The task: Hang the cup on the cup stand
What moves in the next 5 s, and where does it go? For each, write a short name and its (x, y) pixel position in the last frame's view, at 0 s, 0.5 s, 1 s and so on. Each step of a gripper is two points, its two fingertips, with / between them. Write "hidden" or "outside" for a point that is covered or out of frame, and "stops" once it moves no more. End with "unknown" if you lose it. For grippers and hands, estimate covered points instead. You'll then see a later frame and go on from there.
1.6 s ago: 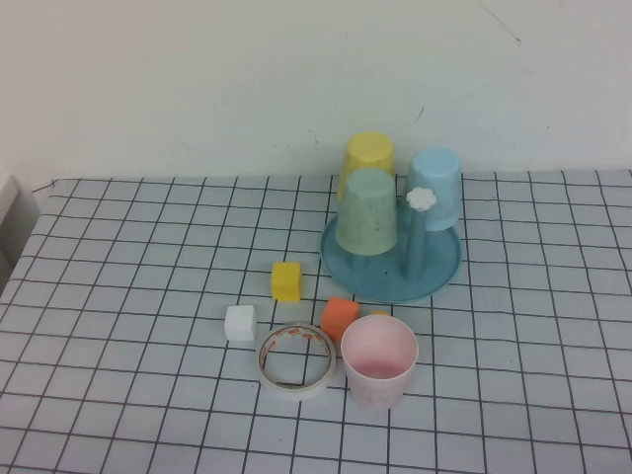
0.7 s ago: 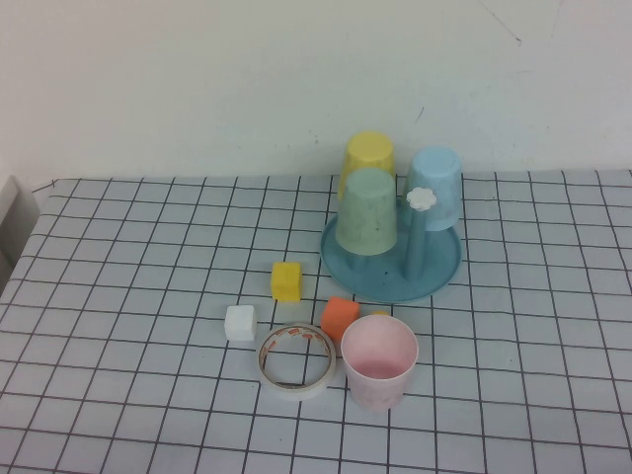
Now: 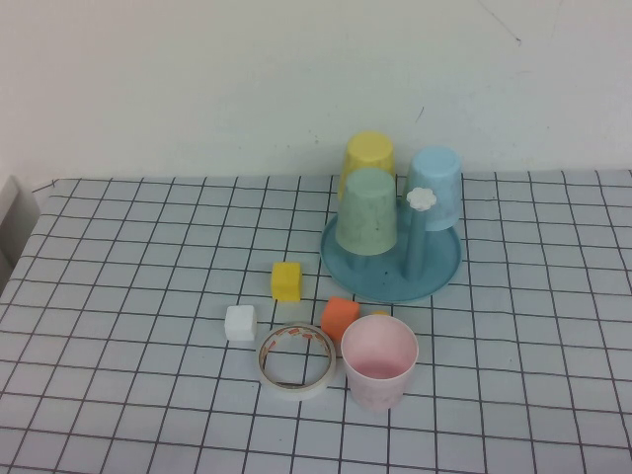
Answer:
pink cup: (379, 361) (379, 361) (379, 361) (379, 361) (379, 361) (379, 361) (380, 354) (382, 336) (384, 319) (337, 256) (322, 219)
robot's left gripper: outside outside (24, 461)/(24, 461) (75, 380)/(75, 380) (165, 348)/(165, 348) (292, 297)/(310, 316) (333, 306)/(364, 331) (343, 340)/(366, 356) (363, 325)/(364, 326) (337, 208)/(339, 209) (271, 169)/(273, 170)

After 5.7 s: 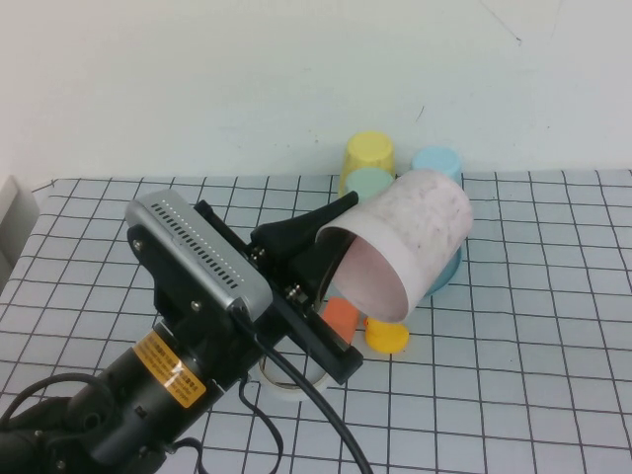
pink cup: (396, 244) (396, 244) (394, 243) (392, 240) (390, 237) (394, 215) (416, 160) (437, 141) (440, 144) (431, 174) (429, 216)
robot's left gripper: (357, 203)/(359, 204) (357, 203)/(359, 204) (355, 201)/(356, 202) (354, 201)/(356, 202) (352, 197)/(354, 198) (343, 190)/(365, 207) (320, 193)/(367, 233) (151, 325)/(152, 326) outside outside outside
robot's right gripper: outside (536, 209)/(528, 280) (447, 172)/(455, 241) (413, 169)/(425, 236) (402, 165)/(415, 228) (401, 156)/(415, 212) (420, 98)/(451, 126) (456, 102)/(509, 87) (410, 120)/(456, 105) (405, 143)/(450, 128) (399, 165)/(449, 146)

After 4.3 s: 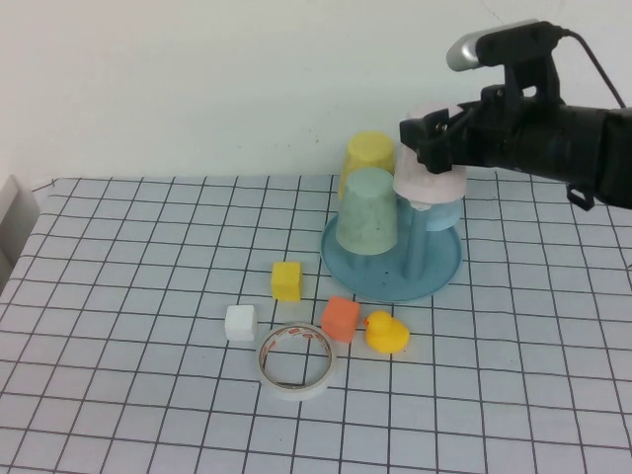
pink cup: (432, 157) (430, 199) (428, 224) stops
robot's right gripper: (408, 132)/(454, 118) (399, 164)/(448, 146) (410, 139)/(447, 129) (529, 122)/(529, 122) outside outside outside outside outside outside outside

